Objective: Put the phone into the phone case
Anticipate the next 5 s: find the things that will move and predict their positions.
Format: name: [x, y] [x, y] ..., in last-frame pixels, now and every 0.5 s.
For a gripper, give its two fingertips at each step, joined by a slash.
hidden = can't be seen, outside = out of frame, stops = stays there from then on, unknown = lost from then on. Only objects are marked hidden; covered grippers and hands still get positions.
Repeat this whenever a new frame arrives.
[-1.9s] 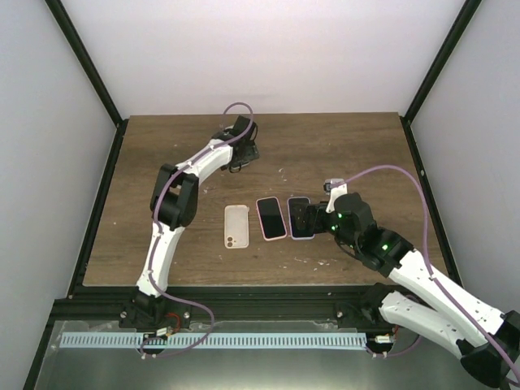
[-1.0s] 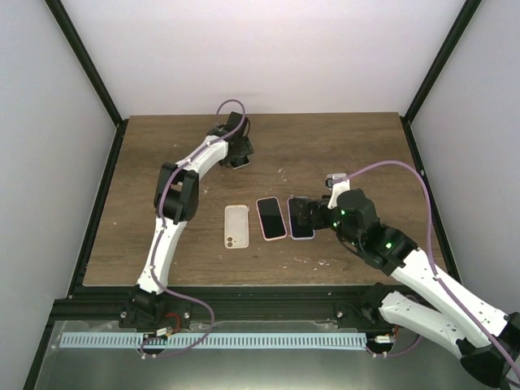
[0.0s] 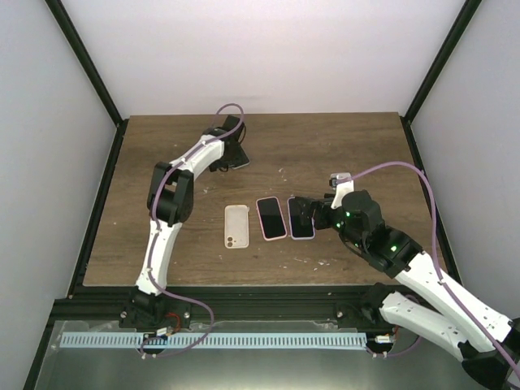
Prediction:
black-screened phone: [235, 150] [235, 150] [235, 150] [235, 150] [235, 150] [234, 150] [232, 150] [230, 150] [224, 163] [222, 168] [222, 168]
robot's left gripper: [214, 166]/[232, 161] [226, 160]/[249, 152] [226, 164]/[247, 156] [224, 163]/[241, 158] [213, 177]/[234, 173] [221, 161]/[245, 155] [220, 159]/[243, 153] [220, 159]/[238, 154] [209, 177]/[230, 174] [209, 167]/[231, 163] [210, 166]/[229, 162]

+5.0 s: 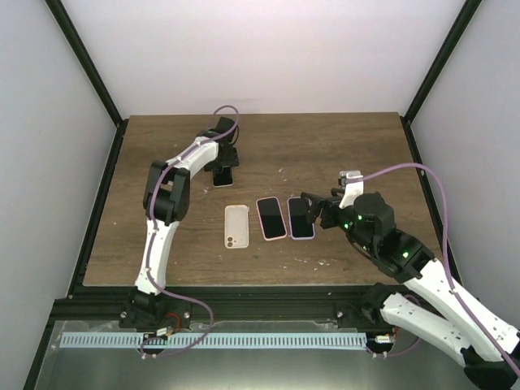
black-screened phone: [222, 168] [222, 168] [229, 183] [236, 204] [237, 216] [237, 220] [236, 222] stops
robot's left gripper: [210, 166]/[229, 162] [211, 164]/[230, 161] [215, 173]/[235, 171] [228, 203]/[249, 202] [227, 210]/[248, 207] [226, 214]/[247, 211] [226, 216]/[247, 213] [226, 216]/[246, 213] [223, 216]/[249, 213] [226, 213]/[246, 209] [214, 212]/[230, 207]
robot's right gripper: [303, 194]/[332, 190] [302, 194]/[331, 191] [301, 196]/[331, 192] [303, 202]/[331, 199] [303, 205]/[331, 201] [304, 205]/[331, 202] [304, 205]/[331, 202] [303, 206]/[331, 203] [302, 206]/[330, 204] [289, 210]/[313, 209] [269, 215]/[278, 217]

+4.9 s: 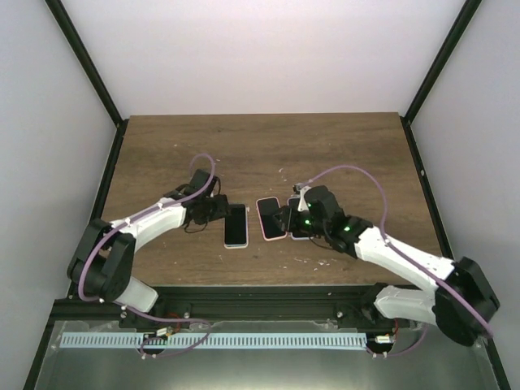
robot's left gripper: [214, 213]/[230, 208] [215, 214]/[228, 209] [219, 218]/[228, 214] [226, 227]/[230, 225] [225, 231]/[231, 227] [228, 231]/[230, 230] [225, 234]/[228, 232] [225, 234]/[228, 233] [224, 235]/[227, 233] stops
robot's right gripper: [271, 215]/[280, 216] [251, 214]/[260, 216] [246, 223]/[250, 224] [245, 224]/[247, 224] [245, 227]/[250, 228] [243, 228]/[249, 230] [241, 228]/[247, 231] [239, 227]/[246, 230] stops

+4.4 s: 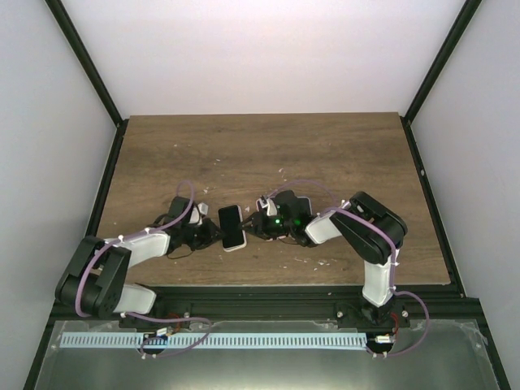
black-screened phone: [232, 227] [231, 228] [230, 229] [228, 229] [227, 229] [226, 230] [226, 231] [226, 224] [225, 205] stops
beige phone case: [232, 228] [231, 229] [230, 230] [229, 231] [228, 231] [227, 231] [227, 232] [227, 225] [226, 206] stops
robot's left gripper: [223, 236]/[226, 234] [222, 236]/[225, 235] [220, 237]/[222, 236] [220, 240]/[225, 236] [221, 240]/[225, 236] [220, 242]/[227, 236] [222, 243]/[226, 239] [219, 236]/[229, 229] [220, 215]/[225, 211] [223, 211]/[223, 210] [224, 211]/[224, 211]
robot's right gripper: [238, 227]/[243, 230] [238, 229]/[243, 232] [236, 230]/[241, 233] [234, 228]/[238, 231] [235, 230]/[239, 232] [230, 227]/[234, 229] [229, 235]/[232, 236] [232, 232]/[233, 233] [232, 209]/[232, 209] stops

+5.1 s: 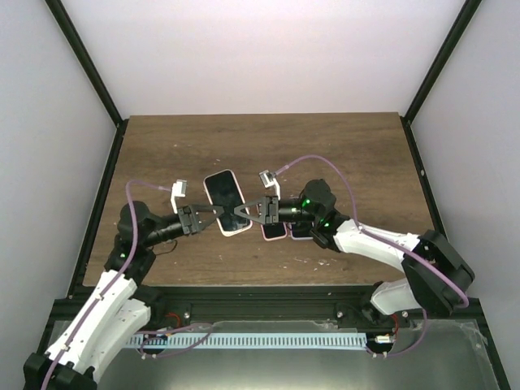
black-screened phone: [227, 202] [229, 210] [232, 219] [233, 228] [234, 232] [234, 232] [233, 230] [234, 217] [236, 201] [237, 201] [235, 217]
beige phone case: [227, 203] [229, 211] [232, 219] [233, 228] [234, 232] [234, 232] [233, 230] [234, 217] [236, 201] [237, 201] [235, 217]
robot's left gripper: [222, 212]/[223, 210] [216, 202]/[216, 201] [220, 206]/[221, 206] [224, 216]/[224, 216] [225, 216]/[226, 216] [225, 215]/[226, 216] [224, 214]/[225, 214] [220, 218]/[223, 219] [223, 223]/[223, 223] [219, 221]/[223, 221] [197, 212]/[214, 212]
robot's right gripper: [235, 210]/[236, 210] [237, 222]/[237, 221] [239, 224]/[239, 222] [238, 207]/[239, 204] [241, 205]/[241, 204] [240, 206]/[240, 205] [239, 206]/[240, 206] [247, 187]/[247, 187] [250, 177]/[251, 178] [251, 177]/[252, 177] [248, 188]/[249, 189]

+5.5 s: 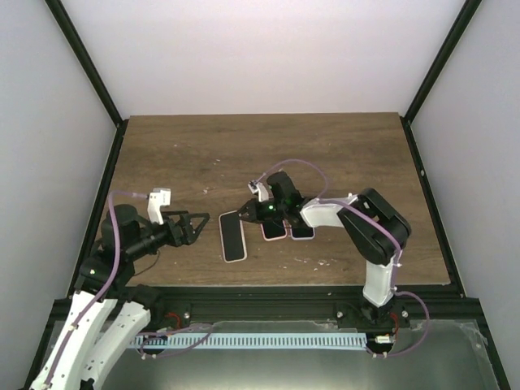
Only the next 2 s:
robot's left gripper: [189, 213]/[209, 215] [190, 214]/[209, 216] [190, 216]/[210, 215] [178, 209]/[200, 206] [167, 200]/[189, 198]
robot's right gripper: [235, 215]/[237, 215] [230, 207]/[232, 208] [232, 201]/[246, 202] [249, 187]/[272, 186] [287, 185]/[312, 183]

